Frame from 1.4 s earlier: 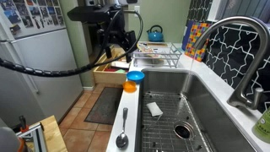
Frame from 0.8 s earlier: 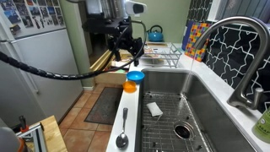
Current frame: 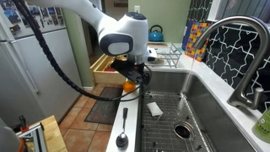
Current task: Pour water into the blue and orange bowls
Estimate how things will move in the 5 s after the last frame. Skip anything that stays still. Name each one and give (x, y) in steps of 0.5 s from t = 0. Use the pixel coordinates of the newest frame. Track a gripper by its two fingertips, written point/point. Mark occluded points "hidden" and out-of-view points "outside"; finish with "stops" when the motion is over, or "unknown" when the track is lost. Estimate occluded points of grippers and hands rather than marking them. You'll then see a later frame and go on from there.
orange bowl: (130, 87) (131, 87) (132, 88) (135, 89) (148, 90) (159, 87) (168, 85) (177, 82) (182, 81) (184, 80) (185, 79)
gripper: (142, 87)/(131, 79) (141, 89)/(133, 84) (138, 89)/(136, 88) (140, 92)/(139, 92) (158, 94)/(157, 93) (165, 90)/(164, 90) (173, 89)/(172, 89) (179, 87)/(179, 87) (186, 85)/(186, 84) (184, 86)/(184, 86) (183, 84)/(183, 84)

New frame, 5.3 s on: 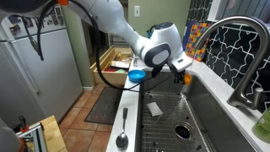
orange bowl: (185, 79) (186, 78) (186, 78) (186, 78) (180, 80) (172, 83) (157, 85) (149, 86) (141, 87) (134, 87) (130, 88)
gripper: (183, 84)/(183, 83) (184, 83)/(184, 83) (184, 83)/(184, 83) (184, 83)/(184, 83) (181, 85)/(182, 84) (173, 87)/(173, 86) (161, 89)/(161, 89) (153, 90)/(153, 90) (147, 91)/(146, 91) (138, 90)/(138, 89) (135, 92)/(134, 92)

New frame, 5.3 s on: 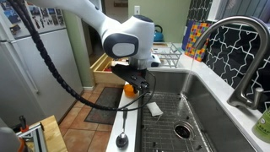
blue bowl: hidden hidden hidden (137, 76) (137, 76) (137, 76) hidden (156, 75) (167, 76) (175, 77) (179, 78)
gripper: (136, 93)/(135, 92) (138, 95)/(134, 92) (144, 94)/(132, 87) (147, 84)/(135, 76) (147, 83)/(139, 74) (146, 83)/(142, 78) (148, 81)/(148, 81) (165, 84)/(165, 83) (170, 84)/(170, 83) (176, 88)/(176, 87) (178, 86)/(178, 85)

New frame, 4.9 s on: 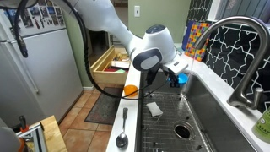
blue bowl: (178, 79) (182, 77) (184, 78) (184, 78) (183, 78) (181, 77) (174, 74) (158, 71) (145, 73) (139, 73) (136, 73)
gripper: (178, 87)/(178, 86) (181, 85)/(181, 85) (182, 86)/(182, 85) (182, 86)/(182, 85) (183, 85)/(183, 85) (182, 85)/(183, 84) (176, 82)/(176, 81) (163, 78)/(163, 77) (150, 80)/(150, 79) (147, 79)/(147, 79) (142, 77)/(141, 77)

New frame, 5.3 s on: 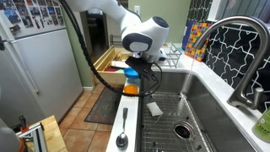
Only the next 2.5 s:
blue bowl: (132, 73) (132, 76) (132, 77) stops
gripper: (140, 78)/(139, 78) (140, 80)/(139, 79) (141, 81)/(140, 81) (141, 82)/(140, 81) (145, 81)/(137, 77) (145, 77)/(132, 69)

